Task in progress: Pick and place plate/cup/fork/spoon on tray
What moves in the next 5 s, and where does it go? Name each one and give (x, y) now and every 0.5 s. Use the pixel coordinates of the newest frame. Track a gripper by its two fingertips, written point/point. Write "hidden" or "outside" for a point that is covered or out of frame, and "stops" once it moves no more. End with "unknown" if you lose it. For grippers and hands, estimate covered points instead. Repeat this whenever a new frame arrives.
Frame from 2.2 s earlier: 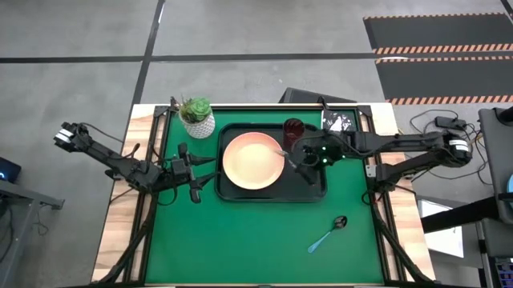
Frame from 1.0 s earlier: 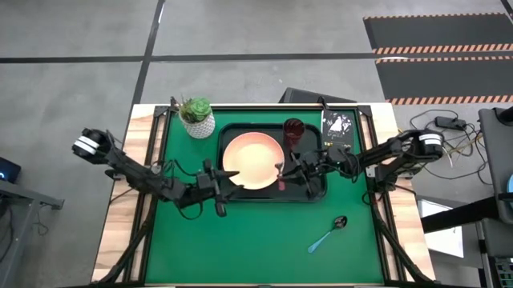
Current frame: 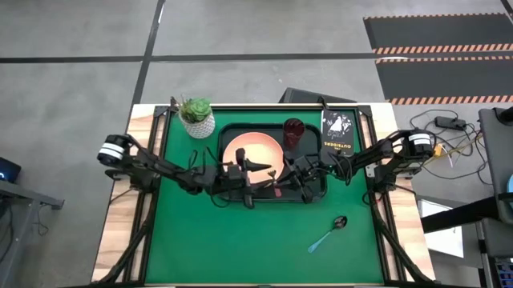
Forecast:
fork with pink handle: (275, 183) (275, 185) (265, 171) (257, 160) (253, 160) (252, 162) (252, 162) (250, 157) (253, 151) (279, 156) (305, 161)
robot's left gripper: (271, 167)/(273, 179) (278, 167)/(278, 167) (262, 154)/(262, 154) (261, 162)/(261, 162) (230, 165)/(230, 165) (218, 160)/(218, 160) stops
robot's right gripper: (276, 184)/(275, 183) (275, 184)/(274, 182) (273, 169)/(272, 161) (270, 179)/(271, 170) (262, 165)/(261, 156) (255, 155)/(253, 148) (256, 158)/(254, 152) (256, 155)/(255, 154) (259, 148)/(259, 148) (282, 165)/(282, 164) (314, 170)/(315, 170)

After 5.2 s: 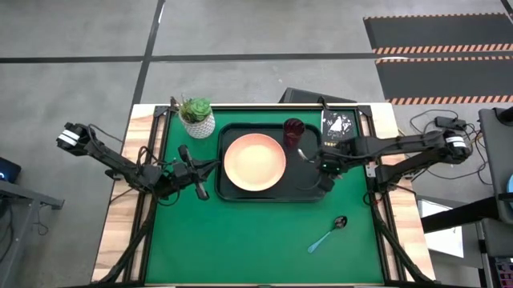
robot's right gripper: (322, 173)/(322, 172) (315, 170)/(316, 170) (313, 175)/(314, 174) (301, 173)/(307, 171) (301, 176)/(303, 174) (299, 162)/(301, 161) (303, 162)/(303, 162) (308, 163)/(308, 163) (301, 162)/(301, 162) (300, 164)/(303, 163) (300, 170)/(305, 168)

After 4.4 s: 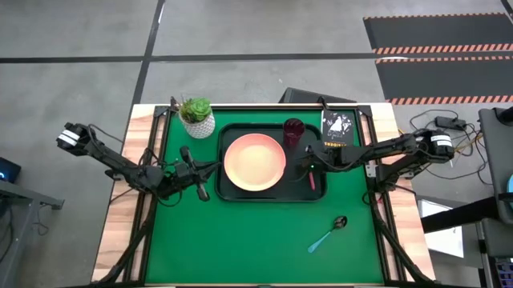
fork with pink handle: (310, 167) (310, 167) (309, 168) (307, 173) (285, 172) (269, 175) (272, 173) (275, 170) (273, 168) (268, 167) (266, 166)
robot's left gripper: (220, 162)/(220, 162) (220, 162)/(220, 162) (220, 163)/(220, 163) (221, 163)/(221, 163) (224, 166)/(224, 166) (230, 173)/(230, 173) (231, 171)/(231, 171) (237, 169)/(240, 177) (245, 168)/(247, 173) (250, 178)/(252, 183) (251, 180)/(252, 182)
robot's right gripper: (300, 164)/(301, 163) (299, 170)/(305, 168) (302, 170)/(303, 169) (305, 175)/(305, 174) (281, 174)/(281, 174) (267, 176)/(267, 176) (274, 171)/(275, 170) (277, 166)/(277, 166) (270, 170)/(270, 170) (266, 164)/(265, 164) (264, 165)/(264, 165)

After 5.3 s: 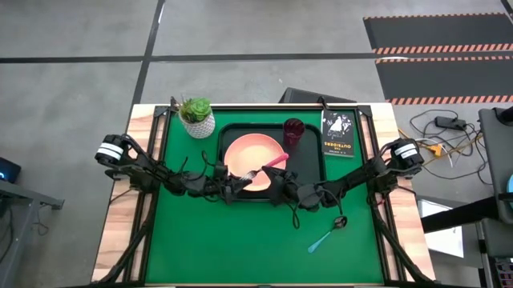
fork with pink handle: (265, 166) (269, 171) (269, 168) (269, 170) (269, 171) (269, 171) (276, 163) (284, 163) (299, 168) (308, 168) (310, 165)
robot's left gripper: (251, 181)/(251, 181) (251, 177)/(251, 177) (250, 168)/(250, 168) (250, 169)/(250, 169) (250, 172)/(250, 172) (250, 171)/(250, 172) (250, 168)/(251, 174) (231, 149)/(235, 161) (219, 145)/(222, 156) stops
robot's right gripper: (264, 166)/(263, 166) (263, 168)/(261, 168) (262, 170)/(262, 166) (262, 169)/(263, 167) (262, 169)/(263, 168) (262, 169)/(263, 168) (268, 161)/(269, 161) (272, 155)/(273, 154) (297, 163)/(298, 163) (302, 166)/(303, 165) (304, 162)/(305, 162)

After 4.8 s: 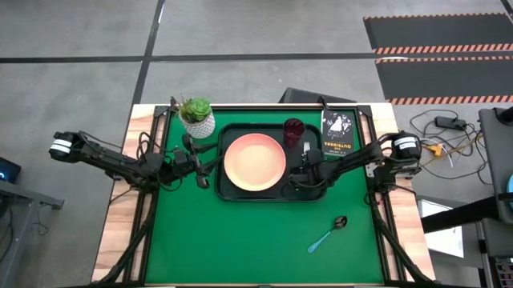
spoon with blue handle: (328, 234) (328, 234) (328, 234) (328, 234) (326, 233) (325, 232) (324, 229) (323, 224) (322, 214) (321, 203) hidden
robot's right gripper: (304, 162)/(305, 161) (302, 164)/(307, 164) (304, 179)/(309, 177) (321, 230)/(327, 229) (326, 245)/(332, 245) (333, 237)/(338, 237) (328, 236)/(333, 236) (324, 227)/(332, 226) (322, 217)/(328, 217) (338, 224)/(339, 224) (326, 204)/(328, 195)

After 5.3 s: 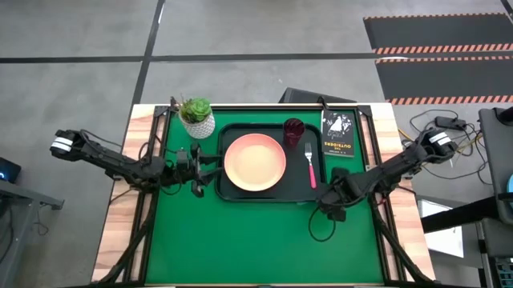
spoon with blue handle: hidden hidden (316, 210) (299, 223) (291, 218) (291, 218) (290, 218) (291, 215) (276, 214) stops
robot's left gripper: (223, 158)/(224, 168) (223, 158)/(224, 168) (233, 171)/(233, 183) (259, 202)/(258, 215) (279, 209)/(278, 221) (284, 206)/(283, 215) (283, 209)/(282, 213) (268, 197)/(266, 205) (278, 207)/(276, 217) (273, 207)/(271, 213) (271, 210)/(271, 210)
robot's right gripper: (328, 204)/(328, 195) (324, 207)/(325, 198) (329, 218)/(329, 217) (299, 230)/(299, 230) (294, 226)/(294, 226) (294, 227)/(294, 227) (295, 225)/(295, 225) (293, 222)/(294, 222) (273, 215)/(273, 215) stops

